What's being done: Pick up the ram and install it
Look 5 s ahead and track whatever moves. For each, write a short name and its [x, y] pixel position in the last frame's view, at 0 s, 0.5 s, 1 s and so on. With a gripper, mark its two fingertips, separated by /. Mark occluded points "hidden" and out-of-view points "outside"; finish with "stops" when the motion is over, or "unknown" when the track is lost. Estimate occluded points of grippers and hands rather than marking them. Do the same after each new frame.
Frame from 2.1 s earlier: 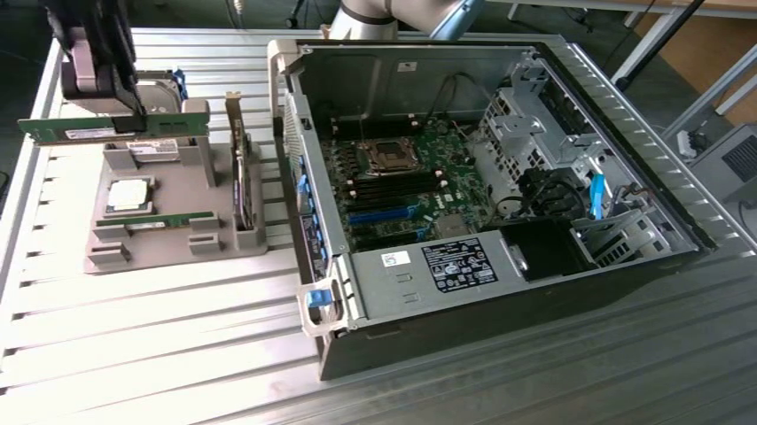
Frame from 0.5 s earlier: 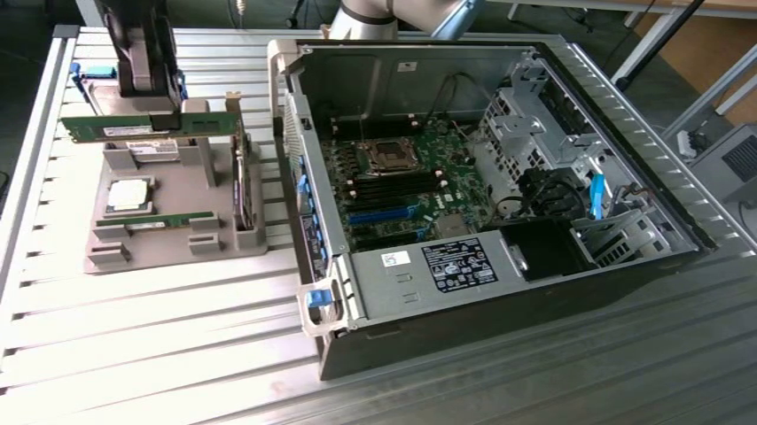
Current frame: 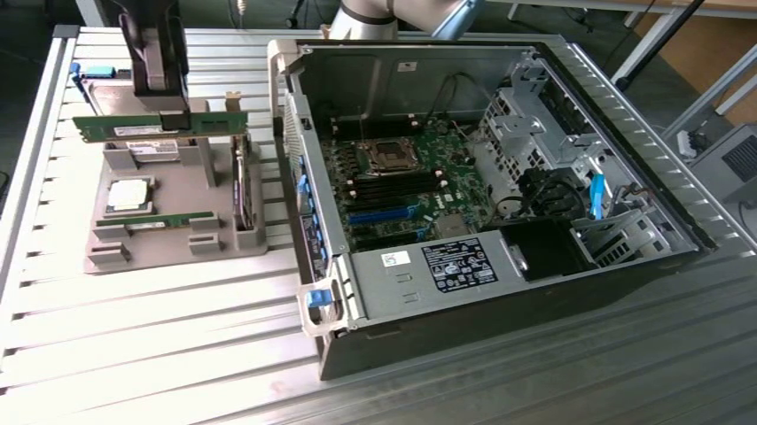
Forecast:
green RAM stick: [162, 125] [167, 125] [172, 125] [177, 125] [184, 125] [190, 124] [196, 124] [204, 124] [210, 123] [216, 123] [223, 123]
gripper: [177, 120]/[177, 122] [184, 120]/[184, 122] [187, 120]/[187, 122] [192, 119]/[192, 122] [199, 119]/[199, 121] [205, 119]/[205, 121] [211, 118]/[212, 120] [219, 118]/[219, 120] [225, 118]/[226, 120] [233, 117]/[233, 119] [239, 117]/[239, 119]

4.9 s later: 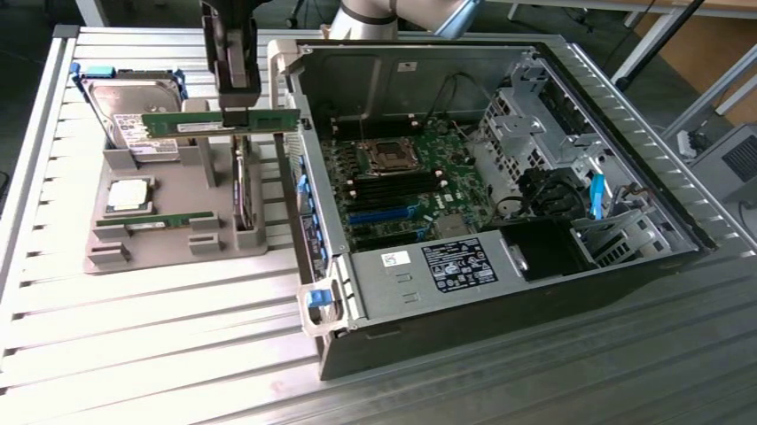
green RAM stick: [221, 123] [231, 122] [238, 122] [245, 122] [251, 122] [257, 121] [264, 121] [271, 120] [280, 120] [288, 120] [296, 119]
gripper: [236, 117]/[237, 119] [245, 117]/[245, 119] [251, 116]/[252, 118] [258, 116]/[259, 118] [264, 116]/[264, 118] [269, 115]/[269, 117] [275, 115]/[276, 117] [282, 115]/[282, 117] [290, 114]/[291, 116] [299, 114]/[300, 116] [307, 113]/[308, 115]

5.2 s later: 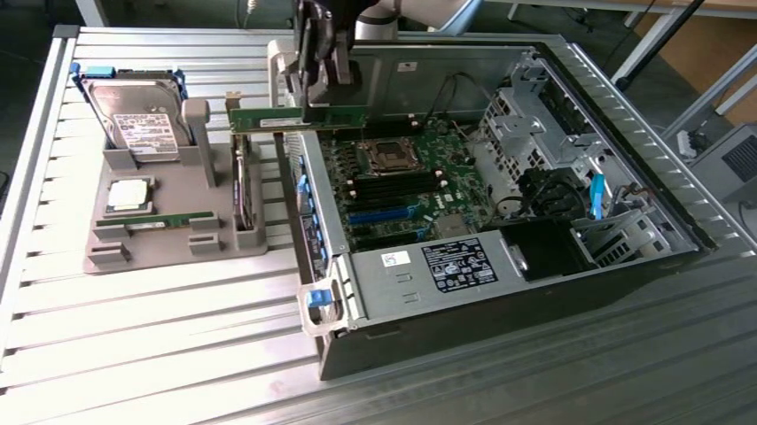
green RAM stick: [299, 119] [329, 118] [348, 117] [351, 117] [357, 117] [360, 116] [367, 116] [376, 116] [389, 115] [401, 114] [406, 114]
gripper: [311, 113]/[311, 115] [335, 112]/[336, 114] [358, 111]/[359, 113] [362, 110]/[362, 112] [367, 110]/[368, 112] [369, 110]/[369, 112] [376, 110]/[377, 112] [385, 109]/[386, 111] [399, 108]/[400, 110] [412, 108]/[412, 110] [416, 108]/[417, 109]

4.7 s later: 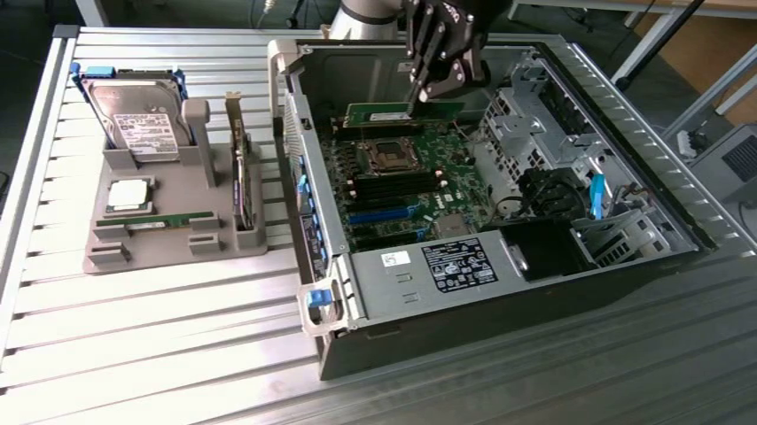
green RAM stick: [403, 114] [408, 114] [413, 114] [418, 113] [423, 113] [429, 113] [434, 113] [439, 112] [445, 111] [452, 109] [459, 107]
gripper: [413, 108]/[414, 110] [417, 108]/[418, 109] [422, 107]/[423, 109] [429, 107]/[430, 109] [434, 107]/[435, 108] [437, 106]/[438, 108] [443, 106]/[444, 108] [449, 106]/[450, 108] [454, 106]/[455, 107] [463, 105]/[464, 107] [475, 103]/[476, 104]

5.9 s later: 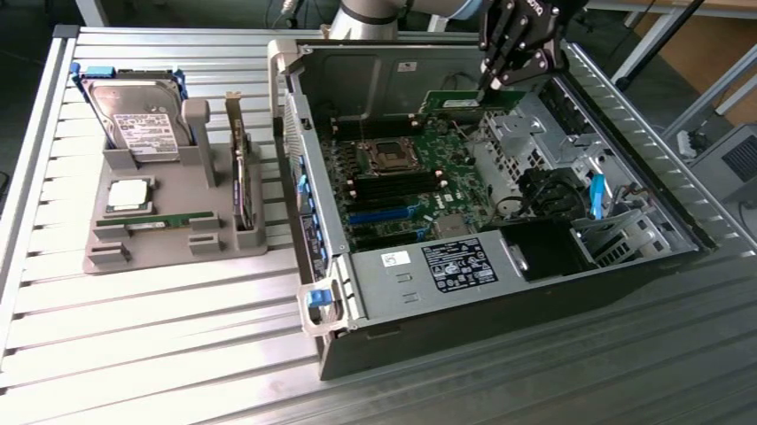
green RAM stick: [472, 103] [478, 100] [485, 96] [490, 93] [490, 93] [487, 95] [484, 97] [481, 99] [478, 103] stops

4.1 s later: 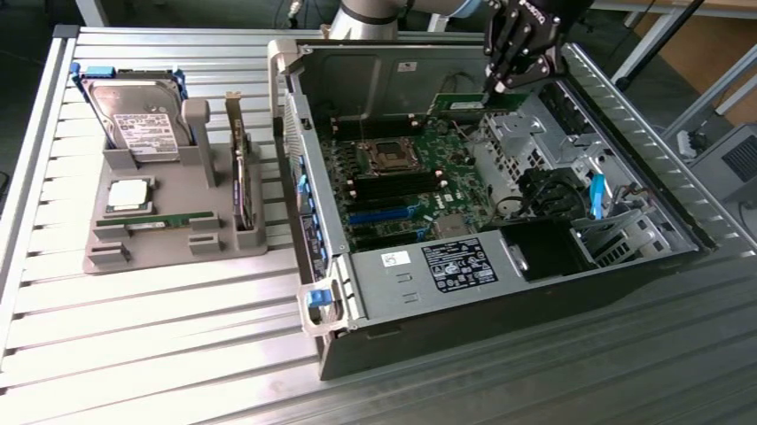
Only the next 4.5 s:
green RAM stick: [478, 104] [476, 106] [475, 108] [474, 111] [473, 113] [471, 116] [469, 120] [467, 124] [465, 128] [463, 131]
gripper: [487, 97]/[488, 99] [485, 100]/[486, 102] [484, 102]/[485, 104] [483, 104]/[484, 106] [482, 106]/[483, 108] [479, 111]/[480, 112] [476, 114]/[477, 116] [475, 117]/[476, 119] [473, 120]/[474, 122] [471, 125]/[472, 126]

